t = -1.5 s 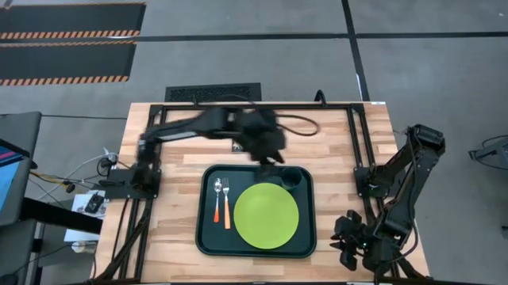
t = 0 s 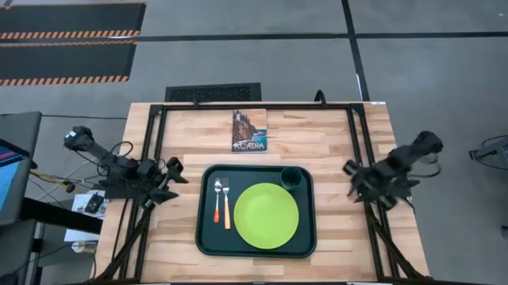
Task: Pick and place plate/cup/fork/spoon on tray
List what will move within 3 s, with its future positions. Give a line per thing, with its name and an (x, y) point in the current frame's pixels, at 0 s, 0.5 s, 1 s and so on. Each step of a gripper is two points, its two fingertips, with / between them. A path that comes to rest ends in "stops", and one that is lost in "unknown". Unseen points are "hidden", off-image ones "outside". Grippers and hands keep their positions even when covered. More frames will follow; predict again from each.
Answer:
robot's left gripper: (186, 182)/(177, 195) (189, 190)/(181, 203) (193, 195)/(186, 208) (197, 200)/(191, 212) stops
robot's right gripper: (359, 200)/(352, 193) (349, 208)/(343, 201) (340, 213)/(334, 207) stops

